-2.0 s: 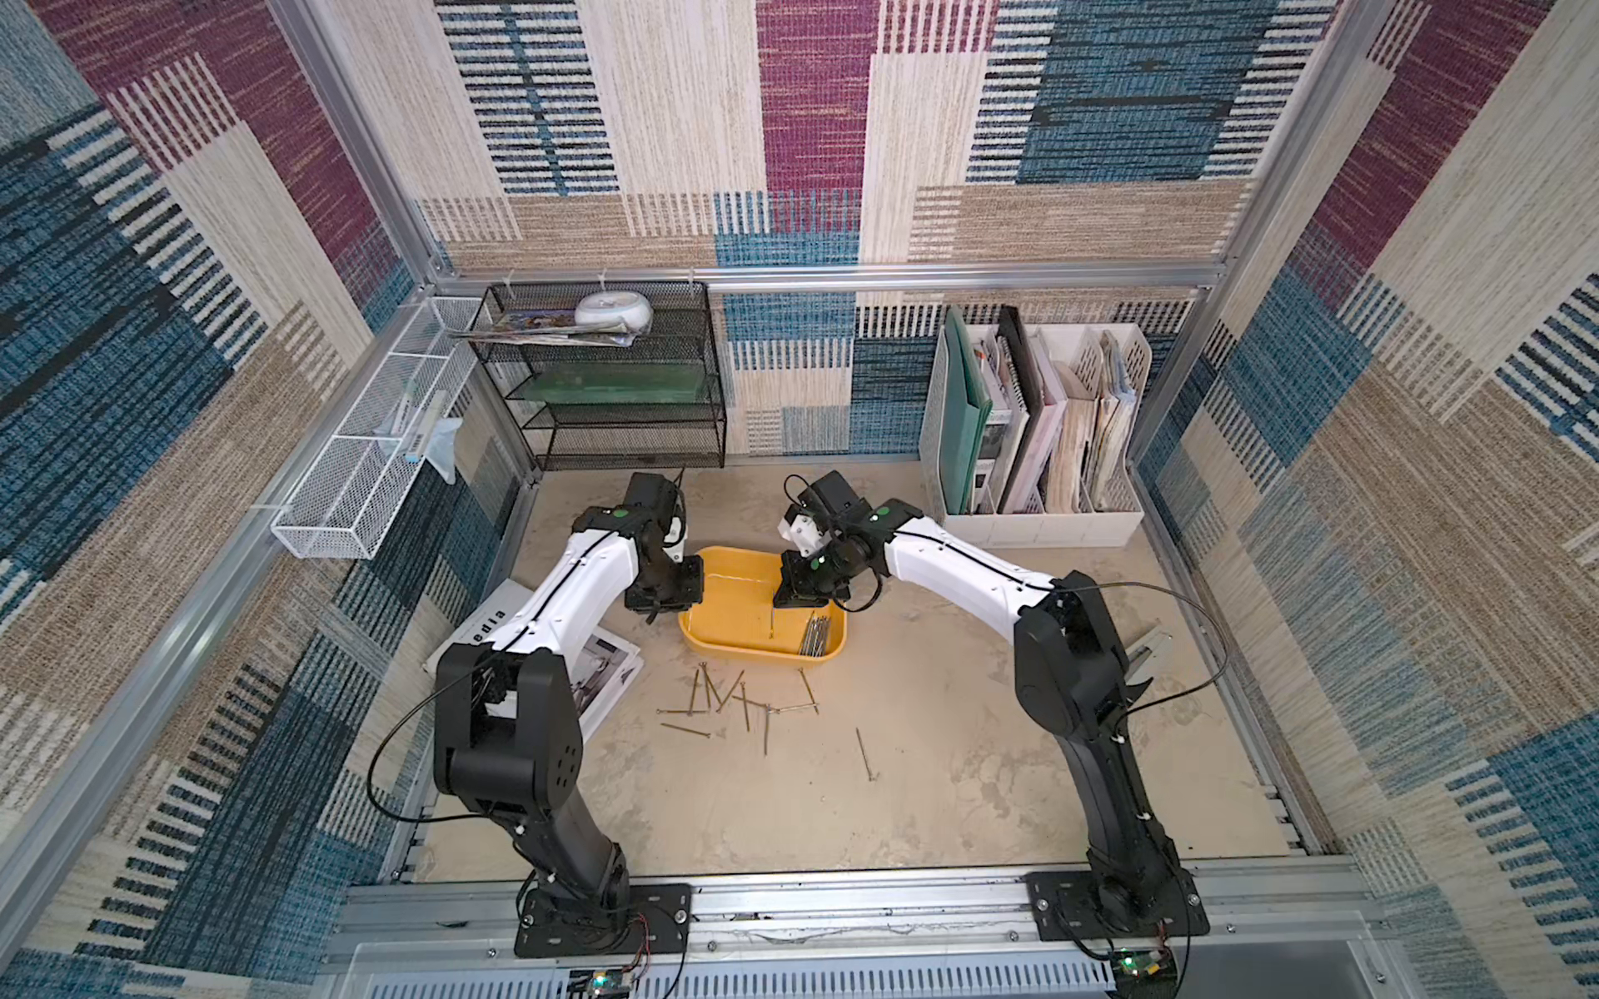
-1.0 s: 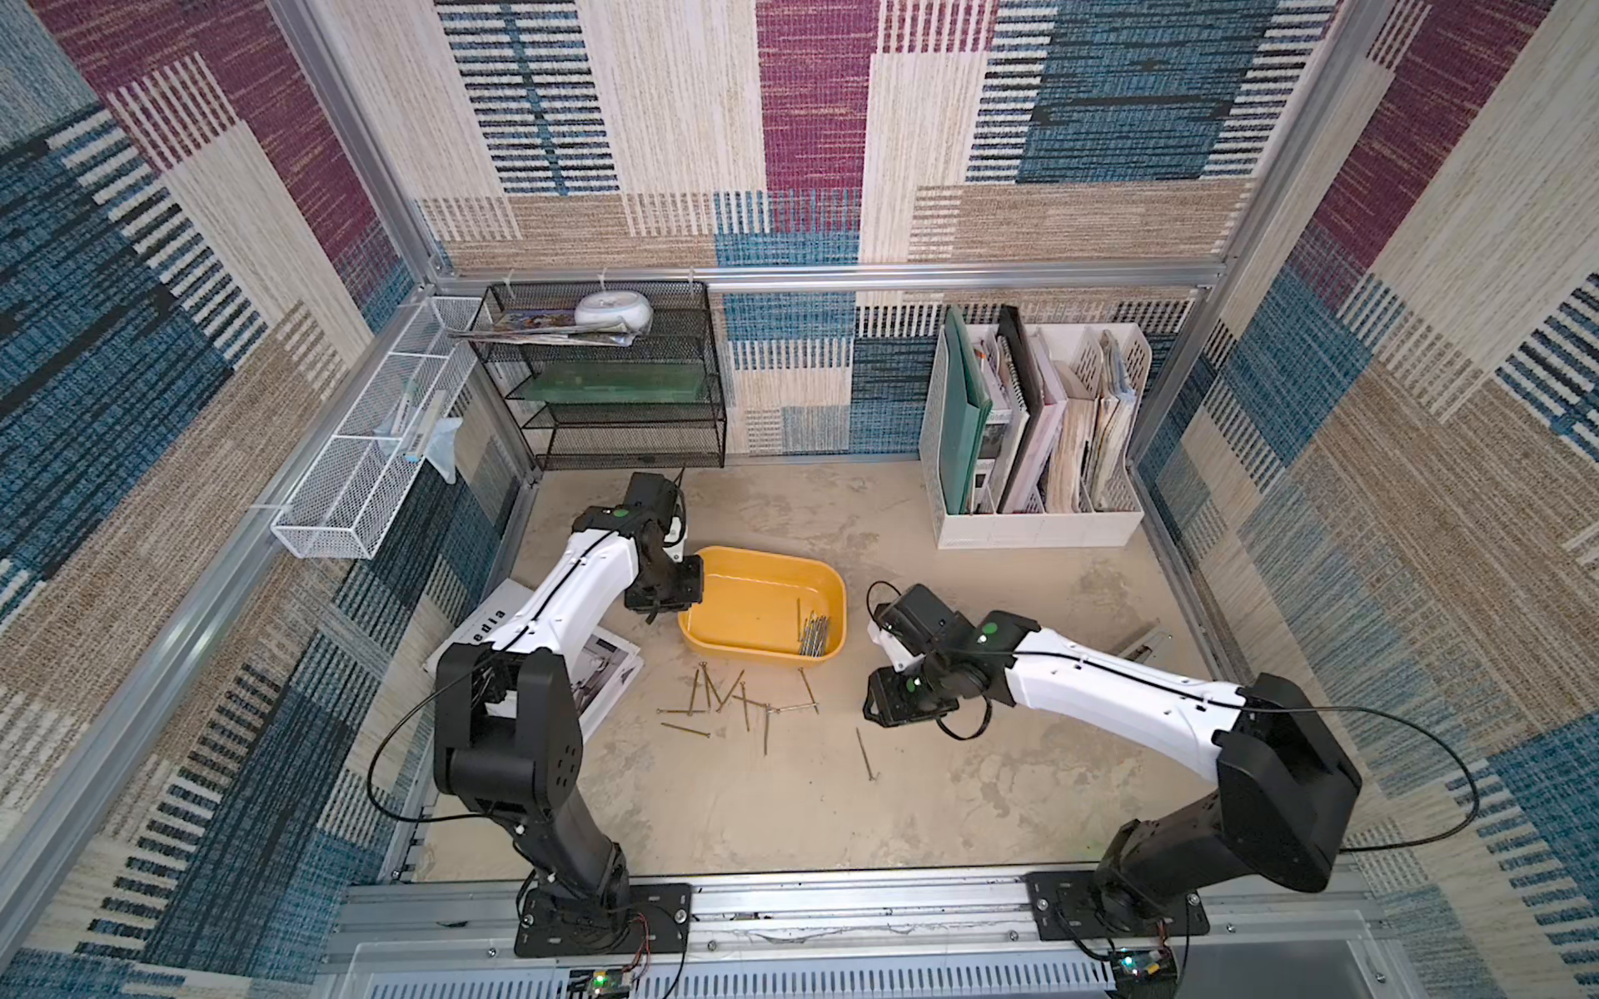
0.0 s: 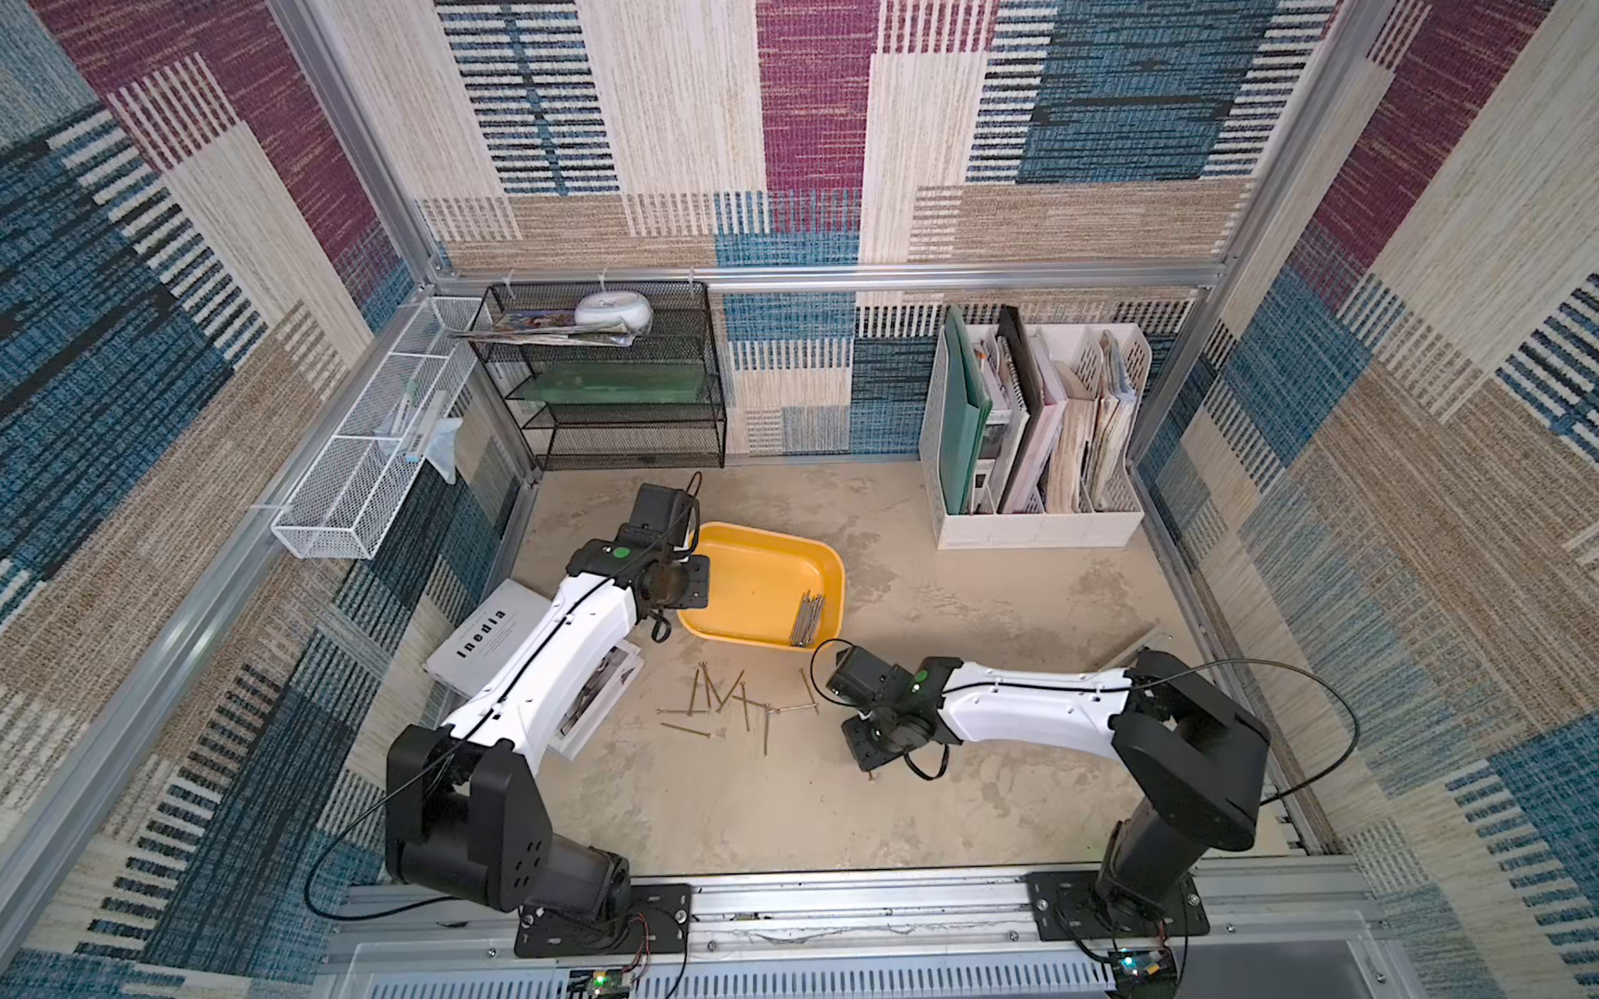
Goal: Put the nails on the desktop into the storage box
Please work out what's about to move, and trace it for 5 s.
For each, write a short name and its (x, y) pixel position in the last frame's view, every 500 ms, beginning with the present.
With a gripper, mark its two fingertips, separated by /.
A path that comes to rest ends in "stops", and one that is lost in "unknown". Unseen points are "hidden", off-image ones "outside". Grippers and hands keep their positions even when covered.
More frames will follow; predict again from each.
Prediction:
yellow storage box: (762, 587) (761, 590) (760, 594) (760, 597) (762, 599) (761, 597) (770, 584) (786, 589) (804, 598) (822, 607) (832, 616)
bundle of grey nails: (809, 619) (808, 627) (806, 634) (804, 637) (807, 639) (809, 636) (820, 620) (834, 625) (849, 635) (864, 644) (875, 647)
long metal nail: (799, 614) (799, 622) (798, 629) (797, 634) (800, 637) (804, 634) (815, 618) (829, 622) (844, 632) (859, 642) (870, 645)
long metal nail: (864, 754) hidden hidden hidden hidden (791, 634) (811, 618) (827, 622) (842, 632) (857, 642) (867, 645)
robot's left gripper: (682, 584)/(686, 584) (682, 587)/(686, 587) (683, 590)/(687, 590) (685, 591)/(690, 591) (686, 593)/(690, 593) (686, 595)/(690, 595) (690, 565)/(694, 566) (701, 569)/(705, 570) (706, 580)/(711, 581) (747, 586)/(752, 587) (755, 606)/(759, 607)
robot's right gripper: (854, 751)/(878, 739) (870, 748)/(873, 747) (868, 694)/(871, 693) (769, 595)/(771, 595) (766, 605)/(768, 605) (795, 597)/(797, 597) (851, 620)/(853, 619) (868, 630)/(870, 630) (862, 639)/(881, 637) (890, 638)/(910, 639) (893, 638)/(903, 638)

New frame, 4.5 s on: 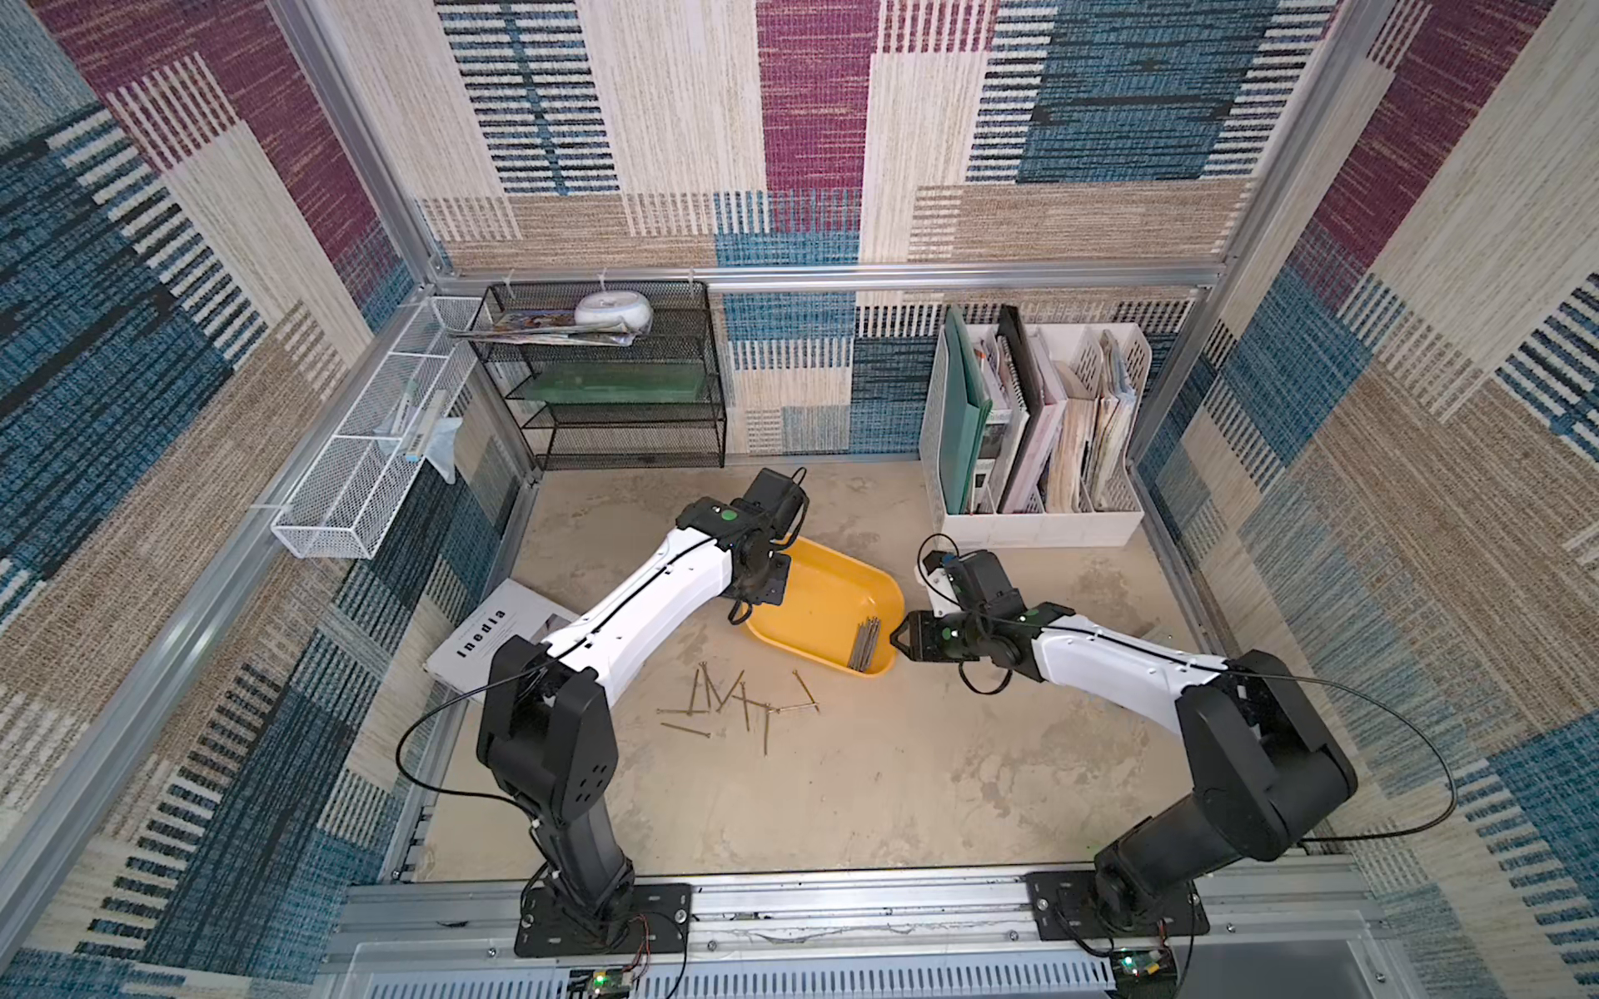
yellow storage box: (822, 607) (832, 616) (843, 626) (861, 622) (884, 609) (894, 602) (902, 599) (905, 601) (909, 602) (908, 604) (896, 610)
bundle of grey nails: (864, 644) (875, 647) (885, 651) (905, 647) (929, 639) stops
long metal nail: (859, 642) (870, 645) (880, 648) (899, 645) (924, 637) stops
long metal nail: (857, 642) (867, 645) (878, 648) (897, 646) (922, 639) stops
robot's left gripper: (747, 586)/(752, 587) (755, 606)/(759, 607) (758, 623)/(772, 625) (718, 593)/(766, 595) (722, 683)/(764, 689) (766, 681)/(803, 686) (780, 693)/(815, 694) (781, 692)/(813, 692) (798, 687)/(801, 687) (792, 665)/(794, 665) (793, 598)/(795, 598)
robot's right gripper: (890, 638)/(910, 639) (893, 638)/(903, 638) (907, 632)/(911, 632) (928, 626)/(932, 626) (955, 613)/(959, 613) (961, 612)/(965, 612) (966, 612)/(970, 613) (973, 613)/(977, 613) (975, 613)/(979, 613) (973, 612)/(977, 612) (961, 611)/(965, 612)

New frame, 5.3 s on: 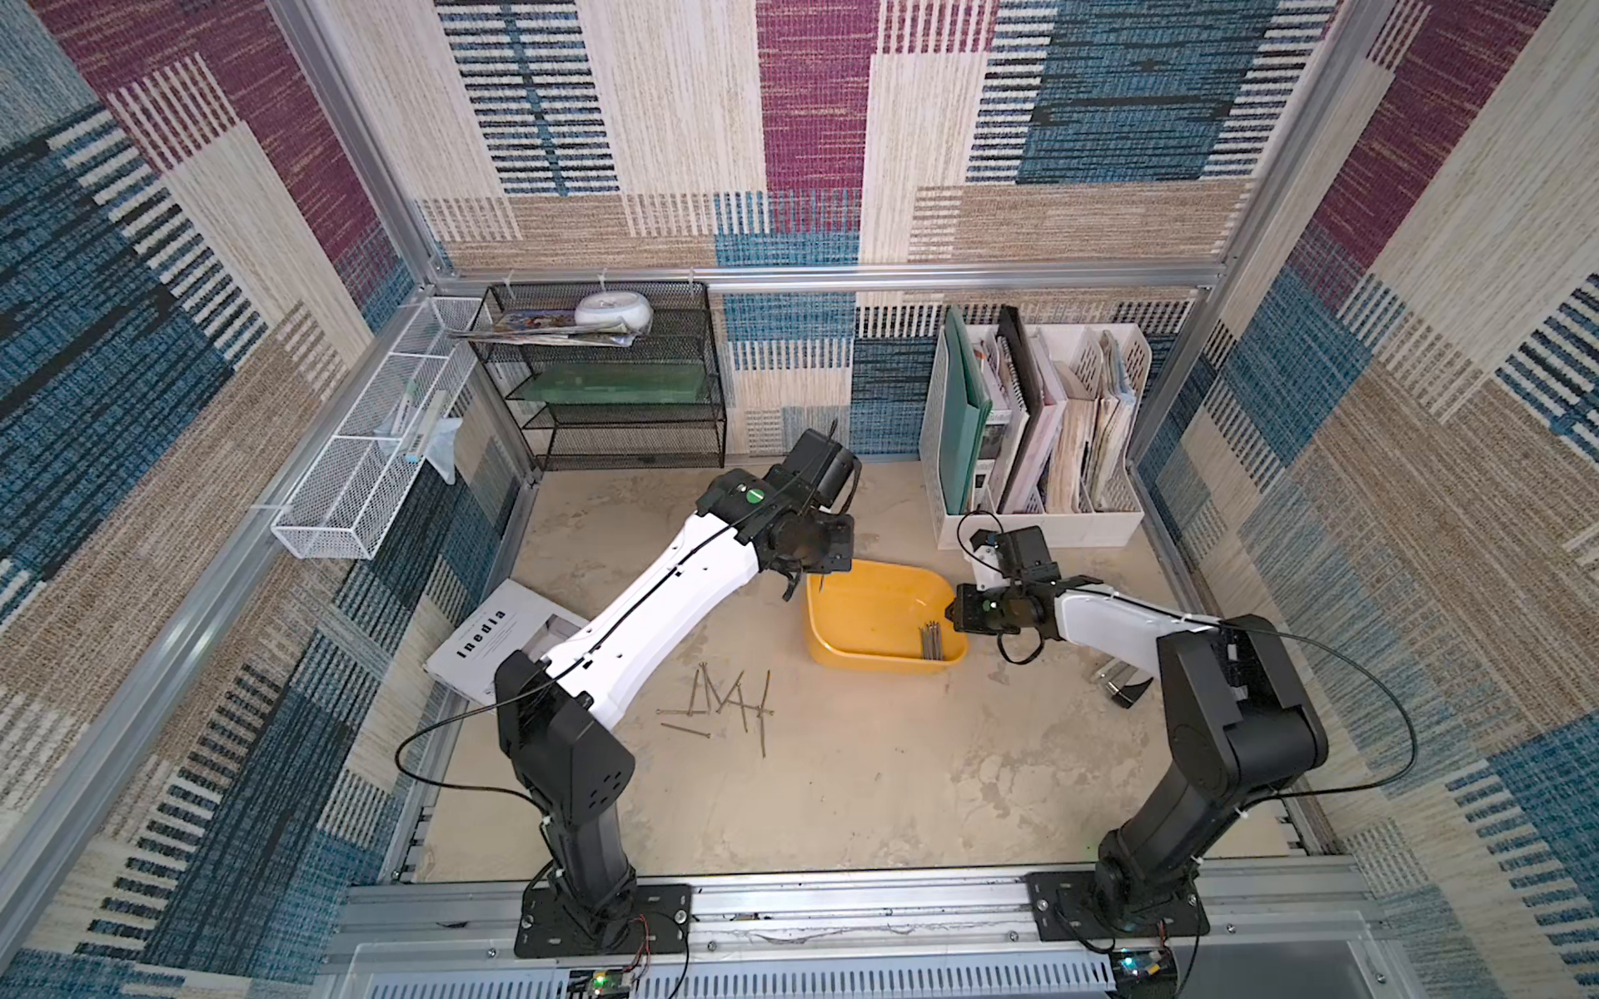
long metal nail: (822, 584) (857, 599) (859, 625) (879, 632) (900, 637) (912, 639) stops
long metal nail: (762, 732) (762, 732) (762, 732) (762, 732) (762, 732) (767, 718) (767, 659) (776, 614) (822, 623) (873, 634) (907, 637)
robot's left gripper: (827, 552)/(828, 553) (861, 584)/(863, 584) (848, 609)/(868, 610) (763, 620)/(793, 621) (763, 674)/(783, 675) (769, 692)/(770, 693) (777, 640)/(779, 640) (791, 572)/(793, 572) (861, 589)/(863, 589) (845, 600)/(869, 600) (745, 629)/(770, 633)

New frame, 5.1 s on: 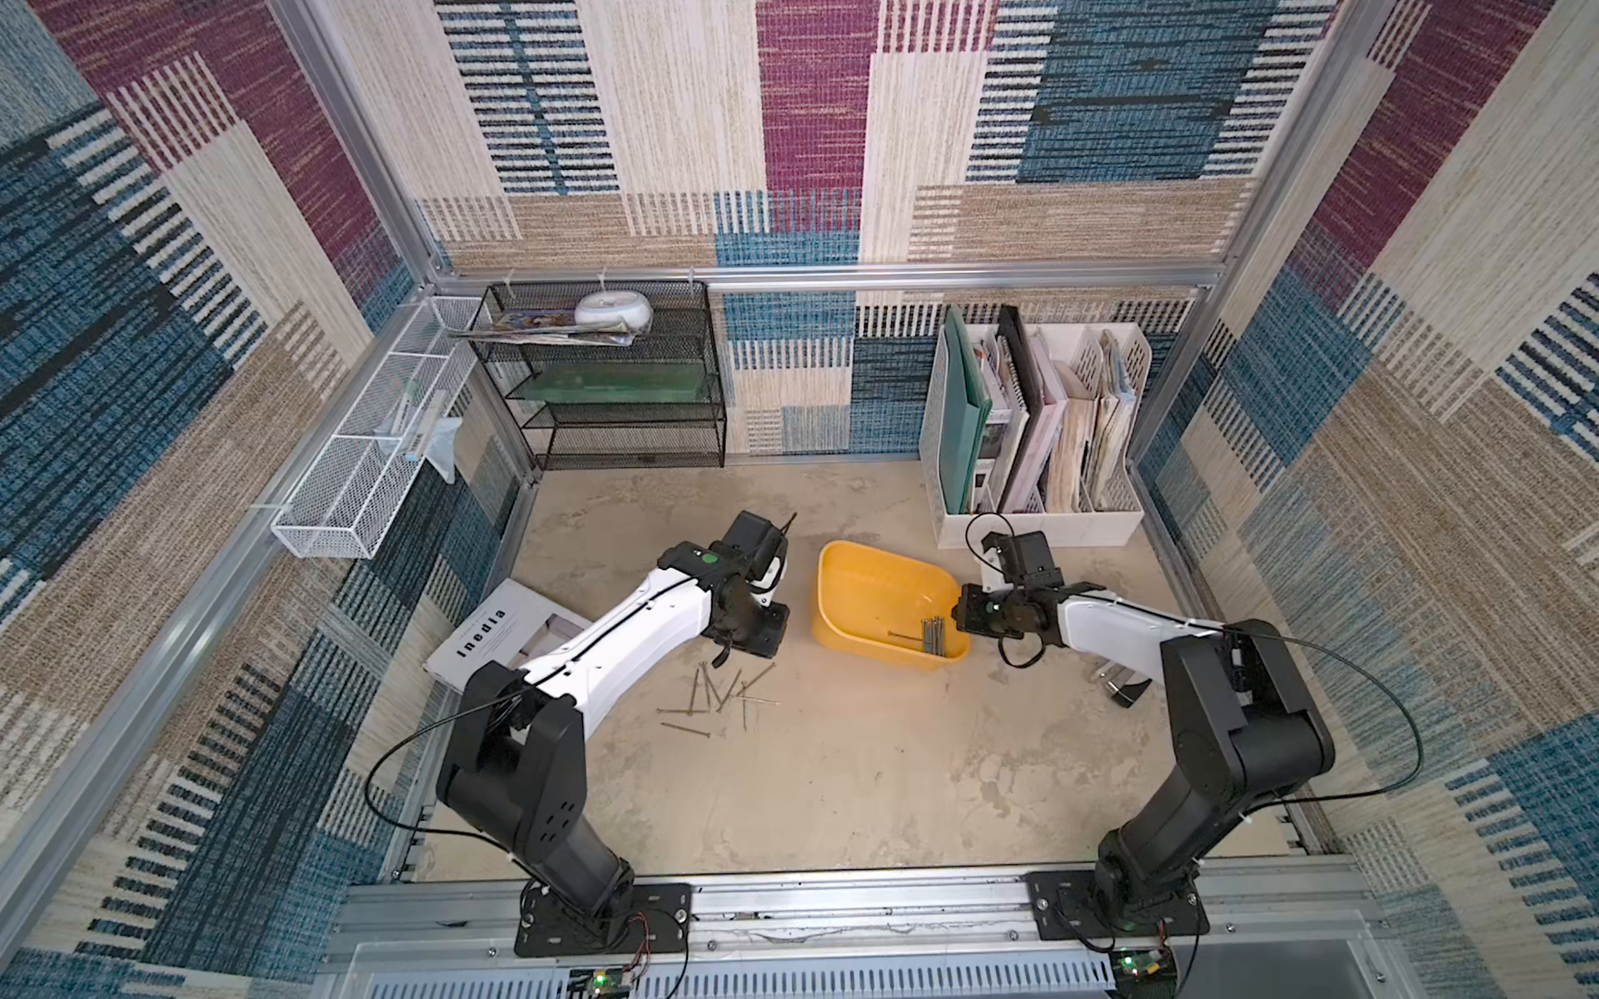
long metal nail: (755, 677) (753, 679) (753, 665) (754, 641) (810, 594) (871, 583) (868, 607) (909, 629) stops
robot's left gripper: (753, 638)/(776, 644) (762, 670)/(779, 678) (762, 677)/(763, 678) (767, 647)/(769, 648) (801, 561)/(803, 562) (881, 567)/(884, 567) (866, 611)/(868, 611) (833, 580)/(856, 578) (741, 681)/(765, 685) (756, 706)/(776, 717) (746, 707)/(764, 719)

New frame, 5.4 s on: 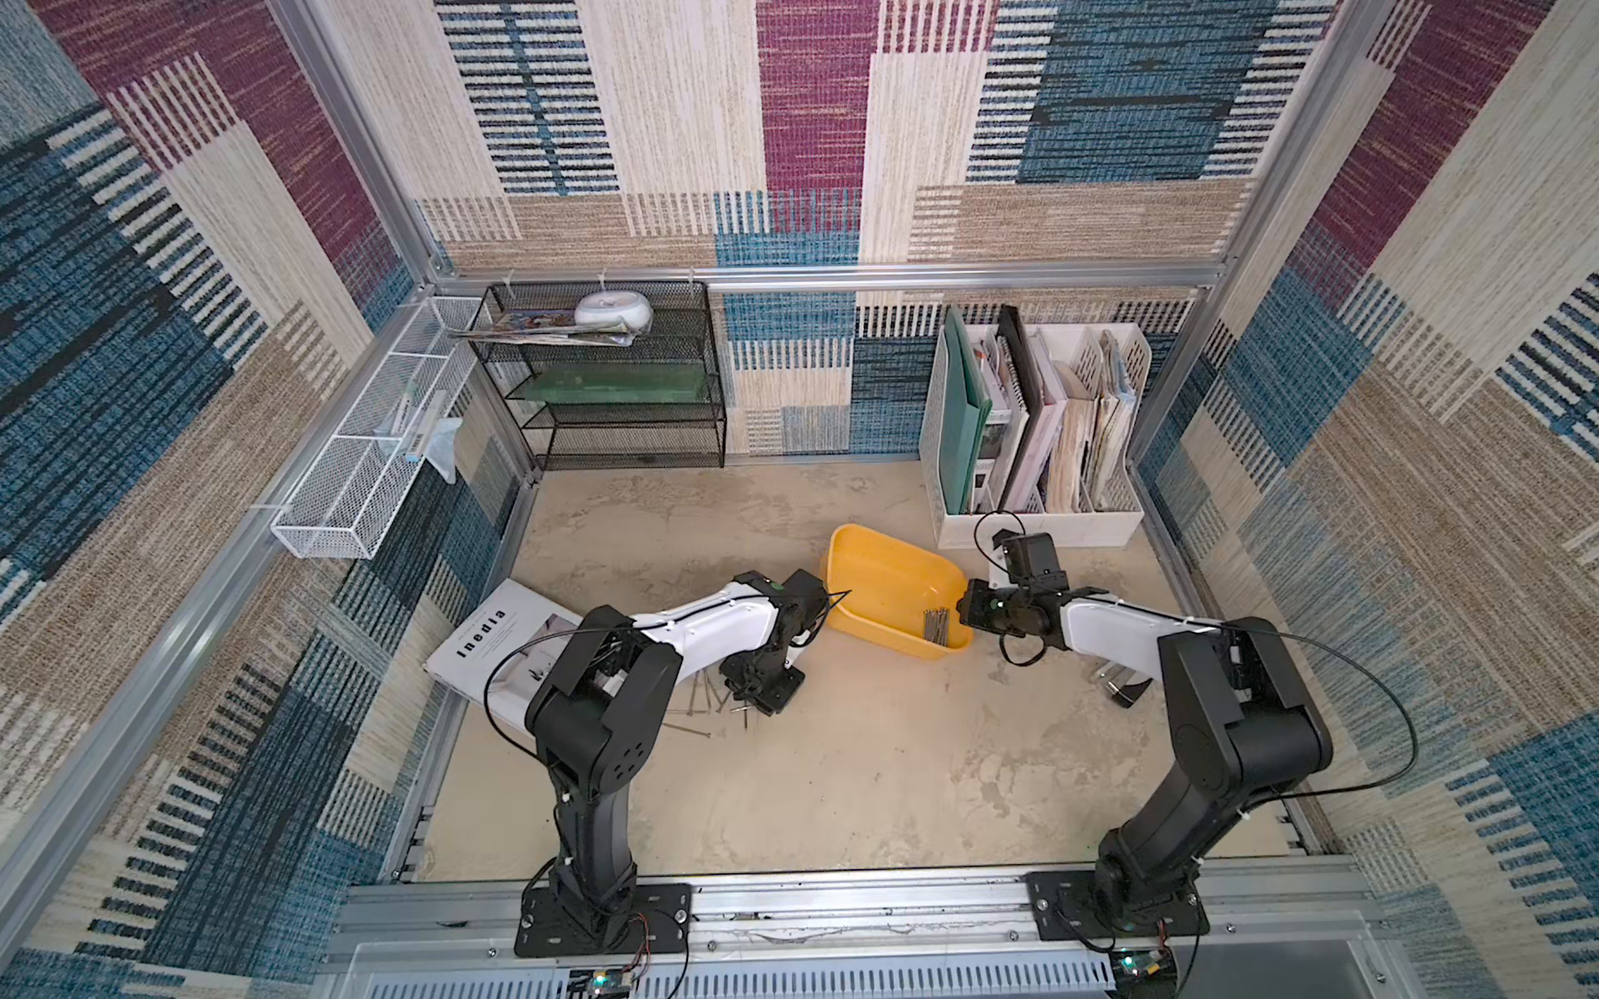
yellow storage box: (899, 592) (909, 594) (901, 594) (869, 599) (847, 602) (841, 600) (849, 596) stops
bundle of grey nails: (937, 627) (949, 627) (944, 627) (912, 627) (890, 627) (885, 627) (892, 627) stops
long metal nail: (932, 627) (944, 627) (939, 627) (907, 627) (885, 627) (880, 627) (887, 627) stops
long metal nail: (929, 627) (942, 627) (937, 627) (906, 627) (885, 627) (880, 627) (887, 627) stops
long metal nail: (927, 624) (939, 626) (934, 627) (904, 627) (882, 627) (878, 627) (885, 627) stops
long metal nail: (934, 629) (946, 631) (942, 632) (910, 632) (887, 632) (883, 632) (890, 632) stops
long metal nail: (927, 624) (939, 624) (934, 626) (904, 627) (882, 627) (878, 627) (883, 627) stops
long metal nail: hidden (757, 712) (759, 682) (806, 620) (835, 604) (857, 618) (880, 622) stops
robot's left gripper: (750, 699)/(768, 711) (763, 712)/(764, 713) (770, 670)/(771, 671) (822, 585)/(824, 585) (850, 592)/(852, 592) (821, 604)/(842, 604) (700, 638)/(726, 636) (728, 695)/(749, 694) (738, 713)/(757, 712) (743, 721)/(746, 721) (754, 668)/(756, 668)
robot's right gripper: (961, 609)/(965, 610) (976, 611)/(980, 612) (971, 611)/(975, 612) (933, 609)/(937, 610) (912, 610)/(916, 611) (907, 610)/(911, 611) (911, 609)/(915, 610) (928, 609)/(932, 610) stops

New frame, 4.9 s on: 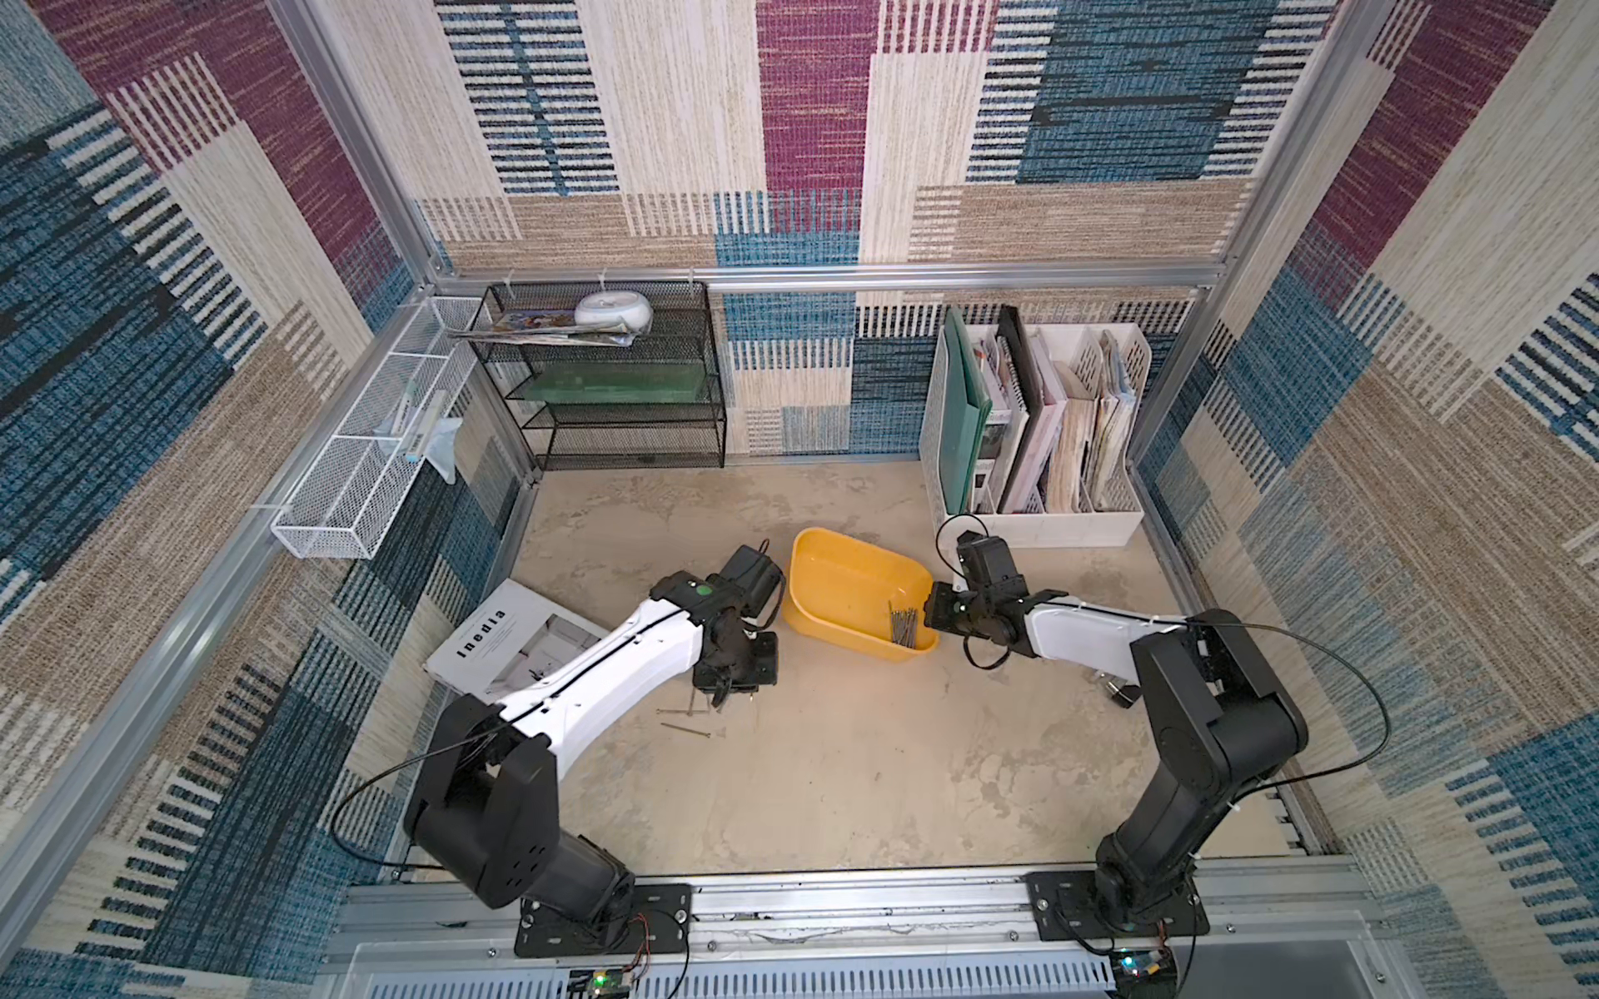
long metal nail: hidden hidden (851, 589) (840, 622) (859, 631) (884, 627) stops
long metal nail: (729, 689) (729, 689) (729, 689) (729, 689) (729, 689) (729, 689) (732, 691) (735, 692) (773, 646) (821, 595) (827, 609)
robot's left gripper: (752, 683)/(754, 683) (818, 566)/(820, 566) (859, 590)/(861, 590) (840, 622)/(841, 622) (817, 589)/(847, 590) (710, 672)/(741, 669) (725, 693)/(746, 693) (738, 699)/(738, 699) (747, 644)/(748, 644) (829, 579)/(831, 579) (828, 606)/(834, 606)

